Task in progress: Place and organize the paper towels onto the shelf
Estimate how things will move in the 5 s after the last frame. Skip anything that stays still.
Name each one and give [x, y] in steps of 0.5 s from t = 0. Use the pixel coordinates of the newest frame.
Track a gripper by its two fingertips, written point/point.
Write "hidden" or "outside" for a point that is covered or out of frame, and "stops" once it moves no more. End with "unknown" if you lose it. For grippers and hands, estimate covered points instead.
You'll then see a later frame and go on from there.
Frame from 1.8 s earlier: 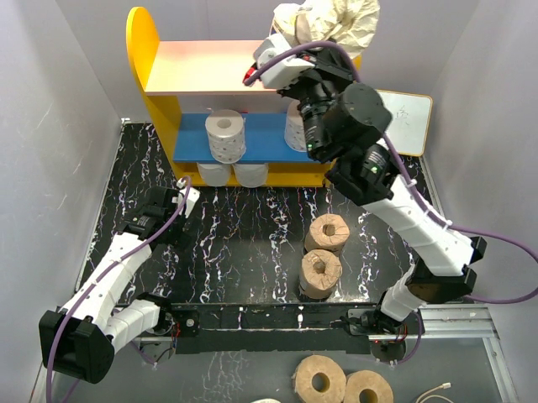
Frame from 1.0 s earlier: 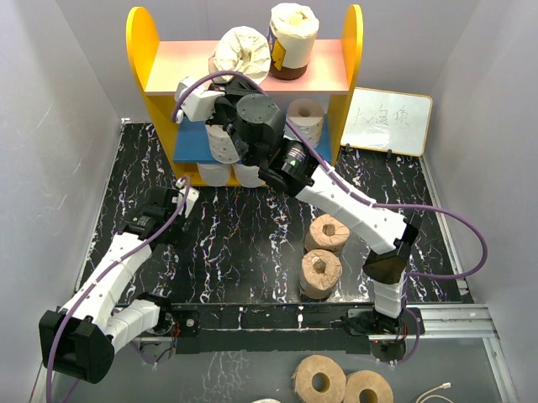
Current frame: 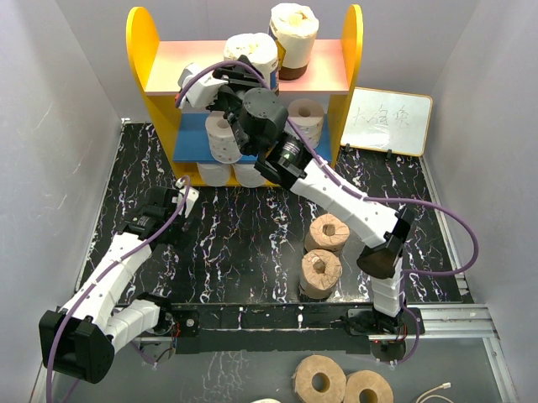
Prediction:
white wrapped roll with blue label: [252, 65] [254, 62] [256, 58] [260, 54] [267, 51] stops
cream wrapped roll with yellow label: [293, 41] [296, 39] [301, 37] [306, 34] [315, 32] stops
robot's left gripper: [156, 227]/[182, 241] [156, 227]/[182, 241] [154, 227]/[181, 241] [154, 227]/[180, 241] [153, 228]/[180, 242] [151, 228]/[178, 241] [148, 228]/[176, 241] [184, 195]/[207, 214] [269, 211]/[279, 240] [297, 227]/[294, 258] [312, 251]/[302, 281]
robot's right gripper: [237, 64]/[242, 57] [230, 65]/[243, 47] [230, 58]/[250, 37] [230, 50]/[253, 30] [241, 45]/[267, 26] [180, 63]/[213, 38] [278, 118]/[325, 105] [349, 175]/[391, 175] [366, 208]/[404, 210] [401, 210]/[436, 223] [388, 212]/[425, 220]

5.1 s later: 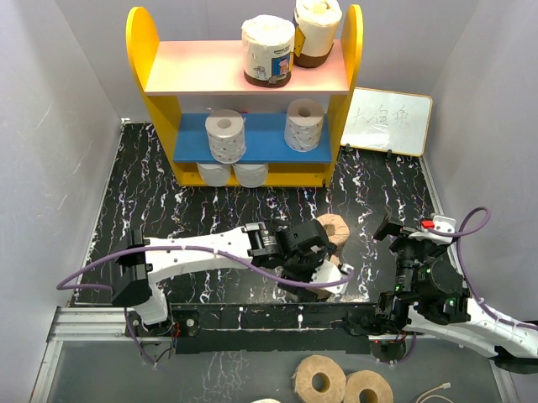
brown wrapped roll: [320, 274] hidden [318, 269] [316, 268] [273, 272] [258, 226] [243, 159] [222, 109] [191, 68] [180, 53] [173, 48]
robot's left gripper: [313, 259]/[301, 287] [323, 273]/[311, 296] [322, 267]/[315, 284] [313, 277]/[312, 279] [283, 281]/[281, 283] [254, 243]/[253, 245] [246, 174]/[245, 177] [222, 126]/[222, 130] [194, 98]/[194, 101] [172, 81]/[173, 84] [169, 76]/[172, 86]

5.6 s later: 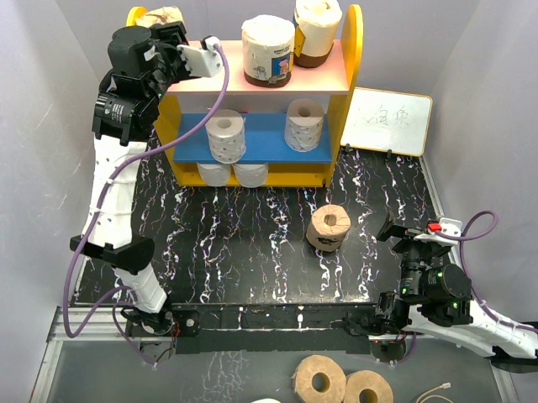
robot's left gripper: [160, 30]/[171, 52] [185, 59]/[203, 99] [306, 175]/[298, 203] [329, 224]/[321, 245] [328, 217]/[323, 236] [326, 222]/[323, 241] [327, 229]/[325, 239] [329, 230]/[328, 236] [316, 231]/[315, 236] [295, 203]/[294, 210] [317, 223]/[306, 253]

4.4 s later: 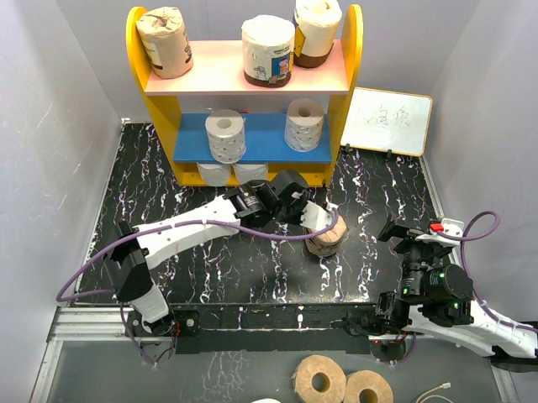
brown wrapped roll: [325, 233] [324, 232] [322, 231] [321, 231] [321, 231] [324, 232] [324, 233] hidden [252, 138] [235, 115] [206, 79]
robot's left gripper: [294, 205]/[294, 207] [314, 220]/[304, 250] [331, 228]/[322, 255] [332, 224]/[325, 248] [327, 228]/[322, 247] [323, 235]/[320, 244] [322, 238]/[320, 243] [286, 227]/[283, 231] [254, 157]/[252, 163] [239, 132]/[237, 139] [203, 97]/[203, 105]

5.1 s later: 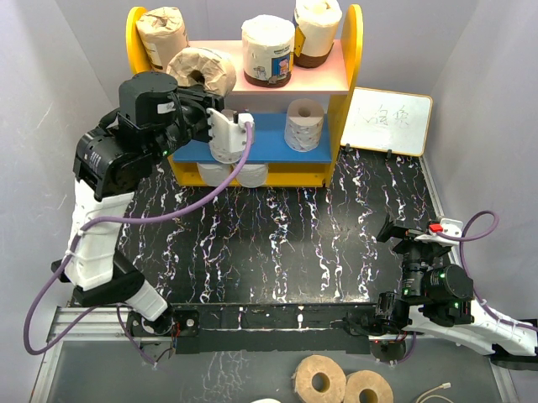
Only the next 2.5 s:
brown wrapped roll: [202, 74] [206, 62] [210, 52] [215, 44] stops
robot's left gripper: [202, 93]/[203, 101] [204, 71]/[205, 78] [208, 59]/[212, 77] [197, 19]/[211, 58] outside/[186, 16] outside/[172, 11]
robot's right gripper: [390, 212]/[427, 219] [390, 212]/[426, 219] [390, 212]/[426, 219] [390, 212]/[426, 219] [384, 209]/[419, 215] [380, 211]/[414, 214]

